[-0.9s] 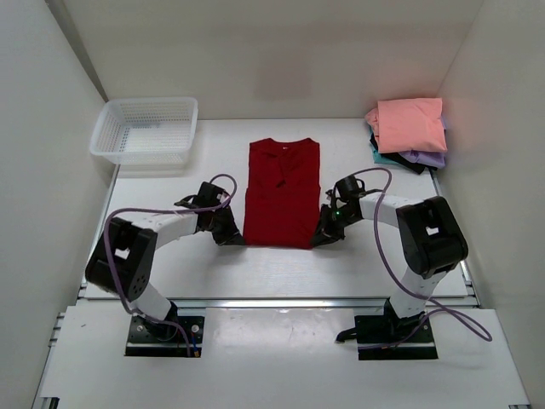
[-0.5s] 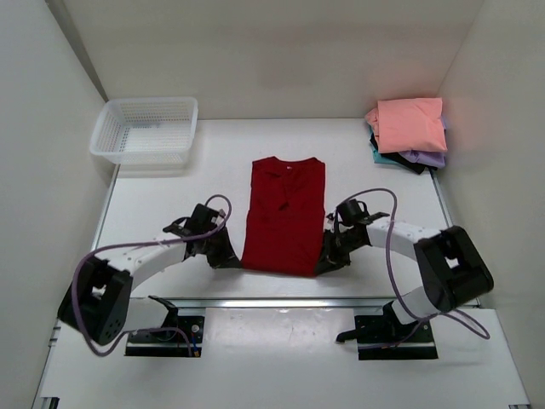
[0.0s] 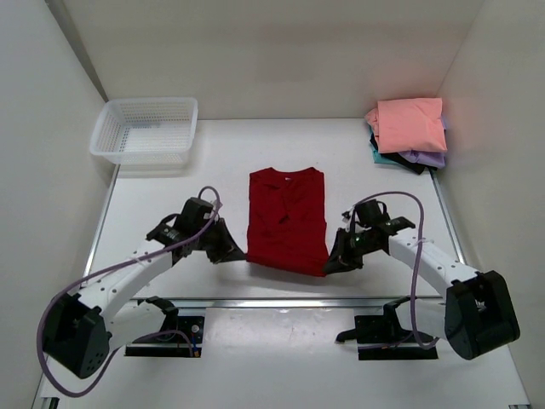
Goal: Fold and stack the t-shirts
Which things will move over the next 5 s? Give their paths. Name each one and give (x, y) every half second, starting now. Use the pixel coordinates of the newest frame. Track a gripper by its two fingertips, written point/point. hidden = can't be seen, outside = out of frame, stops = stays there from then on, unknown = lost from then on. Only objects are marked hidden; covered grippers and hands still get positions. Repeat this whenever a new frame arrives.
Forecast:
red t-shirt: (287, 222) (289, 202) (287, 190) (287, 190) (294, 200) (313, 179) (381, 130) (388, 127) (402, 114) (415, 105) (405, 122)
robot's left gripper: (245, 256)/(245, 256) (249, 184)/(249, 184) (244, 152)/(247, 149) (251, 173)/(252, 171) (244, 167)/(245, 166) (246, 170)/(247, 169) (251, 183)/(252, 182) (261, 186)/(261, 186) stops
robot's right gripper: (324, 270)/(326, 271) (325, 198)/(327, 199) (325, 150)/(338, 157) (308, 174)/(330, 178) (320, 207)/(330, 208) (335, 177)/(339, 177) (402, 120)/(405, 120) (415, 117)/(419, 117) (430, 101)/(434, 101) (451, 95)/(461, 96) (440, 82)/(463, 86)

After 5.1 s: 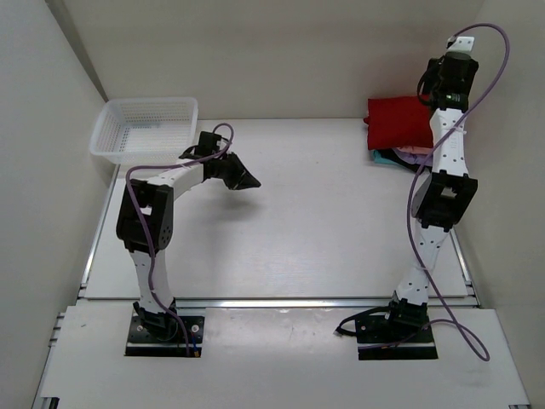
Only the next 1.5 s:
robot's left gripper: (259, 185)/(260, 184) (234, 196)/(254, 184) (219, 200)/(240, 192) (220, 200)/(243, 193)
robot's right gripper: (436, 83)/(460, 86) (420, 112)/(444, 118) (388, 181)/(408, 184) (388, 192)/(407, 196)

